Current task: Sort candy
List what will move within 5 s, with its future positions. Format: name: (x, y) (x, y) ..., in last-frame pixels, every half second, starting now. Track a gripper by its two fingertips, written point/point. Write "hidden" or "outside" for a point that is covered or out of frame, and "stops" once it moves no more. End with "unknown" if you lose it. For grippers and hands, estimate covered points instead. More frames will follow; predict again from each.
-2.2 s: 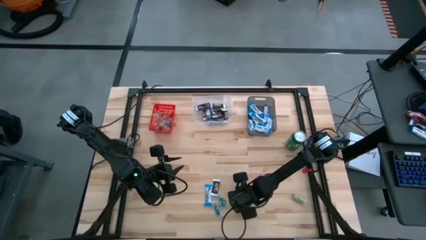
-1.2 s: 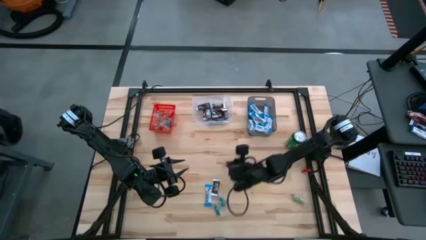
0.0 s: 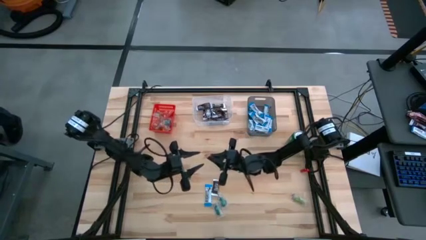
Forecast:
small clear-wrapped candy: (207, 156) (205, 157) (196, 147) hidden hidden hidden (165, 123) stops
robot's left gripper: (200, 154)/(203, 164) (206, 153)/(208, 159) (198, 146)/(199, 146) (166, 112)/(166, 112) (167, 110)/(171, 113) (191, 139)/(193, 146) (203, 178)/(200, 185) (208, 190)/(204, 196) (210, 194)/(204, 200) (206, 194)/(205, 196) (203, 194)/(203, 194)
robot's right gripper: (207, 155)/(208, 155) (204, 157)/(205, 156) (206, 156)/(208, 150) (211, 155)/(215, 147) (213, 165)/(216, 157) (235, 190)/(239, 184) (240, 193)/(242, 185) (241, 194)/(243, 185) (240, 195)/(242, 186) (240, 195)/(241, 186) (236, 192)/(237, 183)

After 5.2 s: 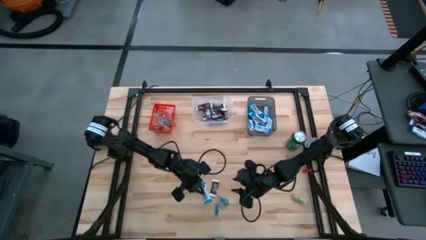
blue wrapped candy bar: (206, 193) (214, 187) (212, 190) (201, 195) (201, 195) (202, 192) (204, 185) (208, 179) (208, 180) (206, 179) hidden
robot's left gripper: (203, 194)/(203, 194) (212, 188)/(212, 188) (216, 184)/(216, 184) (200, 185)/(200, 185) (192, 197)/(192, 197) (183, 190)/(183, 190) (181, 190)/(181, 190) (188, 189)/(188, 189) stops
robot's right gripper: (233, 190)/(234, 181) (219, 189)/(219, 179) (217, 187)/(217, 176) (215, 187)/(216, 178) (206, 189)/(207, 180) (200, 192)/(203, 183) (207, 180)/(208, 171) (205, 179)/(209, 171) (203, 183)/(209, 176) (205, 179)/(209, 174) (205, 179)/(206, 179)

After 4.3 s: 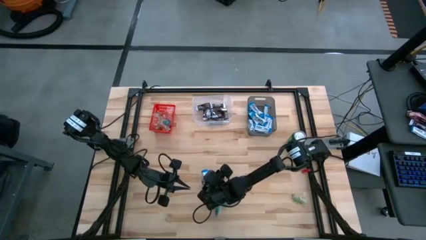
blue wrapped candy bar: (206, 179) hidden hidden hidden (256, 117) (256, 118) (256, 121) stops
robot's left gripper: (190, 189)/(190, 189) (190, 189)/(190, 189) (191, 189)/(191, 189) (192, 189)/(192, 189) (193, 186)/(193, 186) (194, 186)/(194, 186) (196, 181)/(195, 185) (203, 179)/(202, 189) (219, 179)/(217, 188) (224, 176)/(223, 185) (222, 174)/(221, 179)
robot's right gripper: (204, 180)/(210, 174) (206, 178)/(207, 178) (205, 157)/(205, 157) (209, 113)/(209, 112) (220, 113)/(220, 112) (260, 107)/(263, 106) (251, 120)/(256, 116) (244, 155)/(248, 149) (243, 171)/(247, 166) (241, 174)/(246, 169) (240, 175)/(245, 169)

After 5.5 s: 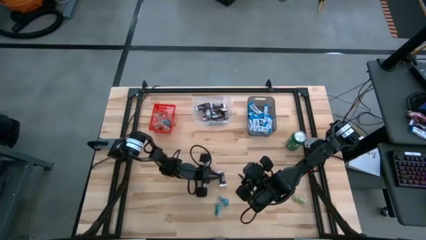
brown wrapped chocolate bar: (222, 179) (220, 178) (218, 177) (218, 177) (219, 182) (220, 179) (218, 173) stops
robot's left gripper: (221, 178)/(221, 178) (213, 174)/(213, 174) (216, 173)/(216, 178) (216, 171)/(215, 182) (216, 174)/(216, 181) (216, 175)/(216, 175) (208, 174)/(208, 174) (219, 173)/(218, 180) (221, 172)/(217, 180) (219, 174)/(218, 176) (219, 174)/(219, 174)

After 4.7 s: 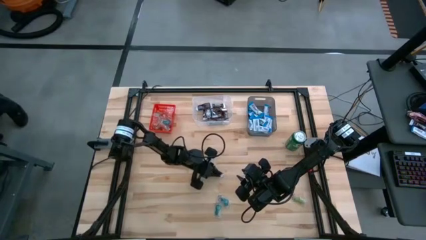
brown wrapped chocolate bar: (218, 171) (218, 170) (219, 169) (219, 168) (218, 168) (216, 147) (213, 124) (210, 111) stops
robot's left gripper: (218, 175)/(218, 175) (219, 173)/(219, 173) (216, 170)/(215, 171) (219, 164)/(217, 171) (217, 168)/(216, 169) (219, 155)/(219, 156) (207, 107)/(207, 108) (208, 109)/(210, 111) (215, 137)/(215, 140) (215, 148)/(215, 152) (215, 149)/(216, 152)
robot's right gripper: (238, 176)/(242, 171) (238, 176)/(242, 171) (237, 176)/(241, 171) (236, 177)/(240, 172) (236, 177)/(240, 172) (236, 178)/(239, 172) (235, 178)/(239, 173) (237, 184)/(240, 179) (278, 206)/(282, 202) (292, 199)/(298, 193) (296, 199)/(301, 192)

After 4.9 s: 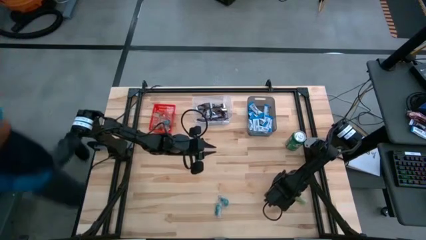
light green wrapped candy: (298, 199) (298, 196) hidden hidden (208, 192) (204, 192) (200, 184) (197, 171) hidden hidden hidden
robot's left gripper: (215, 149)/(216, 152) (215, 154)/(215, 158) (210, 164)/(209, 167) (189, 178)/(187, 182) (195, 184)/(191, 195) (206, 184)/(203, 196) (202, 186)/(202, 187) (189, 143)/(189, 143) (168, 110)/(168, 110) (157, 112)/(159, 113) (167, 119)/(171, 124)
robot's right gripper: (295, 199)/(300, 192) (295, 196)/(296, 194) (263, 191)/(263, 191) (220, 194)/(220, 194) (205, 193)/(205, 193) (202, 194)/(202, 194) (202, 191)/(202, 191) (208, 169)/(211, 160) (210, 165)/(213, 155) (211, 165)/(214, 156) (221, 188)/(222, 178)

